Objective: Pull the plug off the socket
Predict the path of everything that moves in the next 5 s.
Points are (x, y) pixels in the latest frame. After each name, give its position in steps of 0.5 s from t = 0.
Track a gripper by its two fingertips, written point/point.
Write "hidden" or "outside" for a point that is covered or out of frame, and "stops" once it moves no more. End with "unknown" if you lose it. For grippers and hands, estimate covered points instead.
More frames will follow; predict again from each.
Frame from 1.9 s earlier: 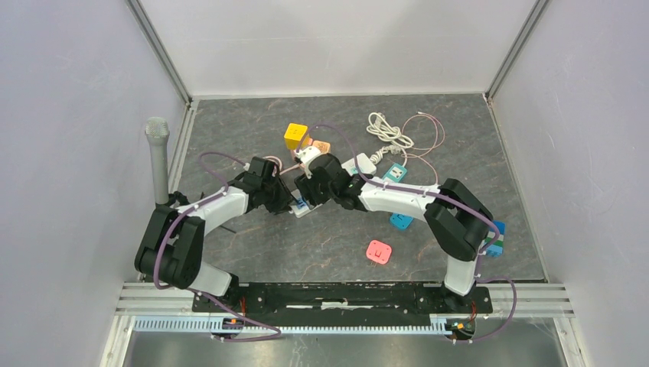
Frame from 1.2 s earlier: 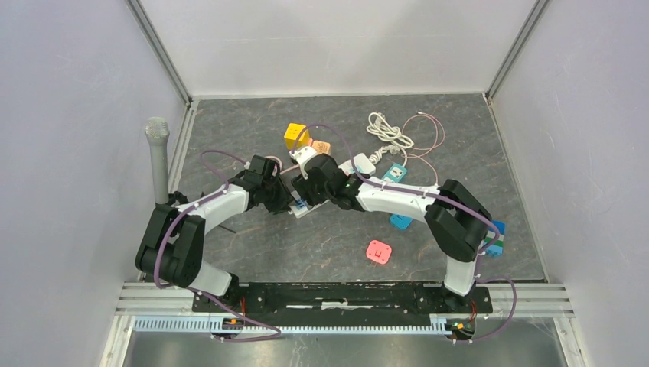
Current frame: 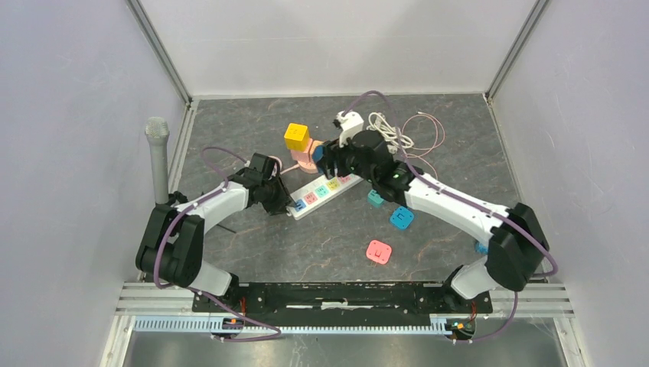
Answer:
dark blue cube plug: (321, 156) (350, 218) (348, 247) (354, 238) (359, 232) stops
robot's left gripper: (287, 209)/(295, 205) (297, 186)/(310, 180) (299, 177)/(315, 172) (296, 177)/(315, 172) (292, 154)/(313, 149) (285, 125)/(312, 123) (287, 138)/(308, 137) (290, 140)/(309, 139) (291, 144)/(311, 143) stops
robot's right gripper: (320, 161)/(337, 152) (347, 222)/(359, 211) (347, 252)/(354, 241) (346, 242)/(357, 226) (331, 185)/(351, 169) (330, 150)/(351, 139) (321, 152)/(338, 151) (316, 145)/(334, 149) stops

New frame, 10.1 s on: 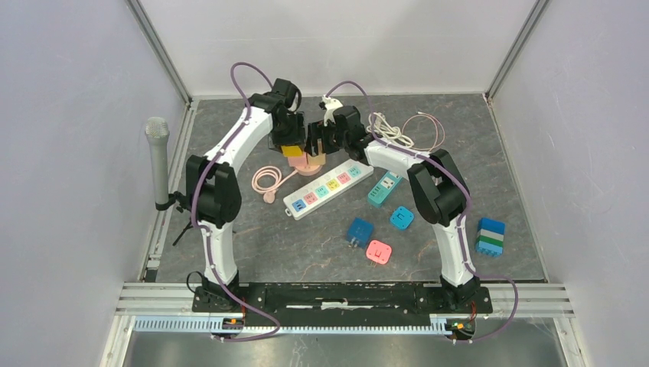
yellow cube plug: (292, 144) (289, 146) (290, 138) (282, 139) (267, 145) (261, 155) (257, 162) (254, 160) stops
robot's left gripper: (286, 150)/(304, 148) (284, 151)/(302, 149) (284, 147)/(302, 144) (280, 142)/(299, 139) (257, 149)/(276, 147) (249, 156)/(267, 158) (243, 165)/(259, 169) (243, 155)/(266, 159) (263, 139)/(288, 138) (282, 139)/(297, 137) (283, 152)/(297, 150)
robot's right gripper: (306, 150)/(324, 144) (305, 151)/(322, 145) (305, 151)/(321, 145) (304, 150)/(320, 144) (304, 148)/(322, 140) (325, 127)/(345, 120) (333, 137)/(353, 131) (324, 146)/(343, 138) (320, 151)/(341, 142) (311, 156)/(327, 138) (313, 152)/(320, 130)

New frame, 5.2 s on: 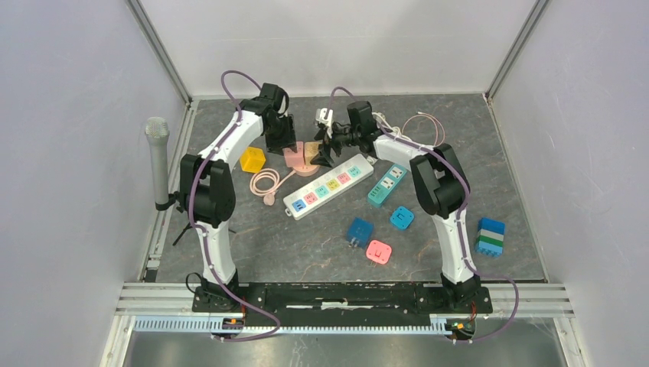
robot's left gripper: (285, 153)/(297, 151) (287, 154)/(297, 152) (288, 154)/(296, 152) (283, 157)/(299, 153) (291, 157)/(309, 153) (294, 158)/(308, 155) stops

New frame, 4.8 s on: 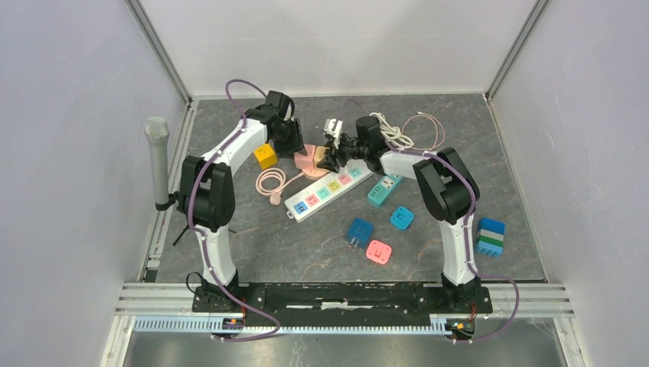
tan cube plug: (322, 156) (323, 150) (323, 144) (347, 116) (350, 139) (352, 142) (355, 142) (355, 142) (355, 142) hidden hidden
robot's left gripper: (296, 161)/(306, 158) (296, 160)/(306, 158) (296, 160)/(306, 157) (294, 157)/(311, 154) (296, 157)/(316, 154) (300, 155)/(320, 152) (300, 140)/(323, 138) (291, 113)/(318, 112) (294, 128)/(320, 128) (297, 157)/(318, 157) (300, 159)/(317, 159)
robot's right gripper: (318, 163)/(322, 149) (318, 162)/(322, 148) (318, 154)/(323, 140) (341, 112)/(353, 104) (342, 139)/(354, 138) (343, 139)/(362, 136) (344, 108)/(366, 99) (358, 105)/(378, 96) (337, 125)/(352, 120) (328, 163)/(337, 162) (327, 162)/(334, 160)

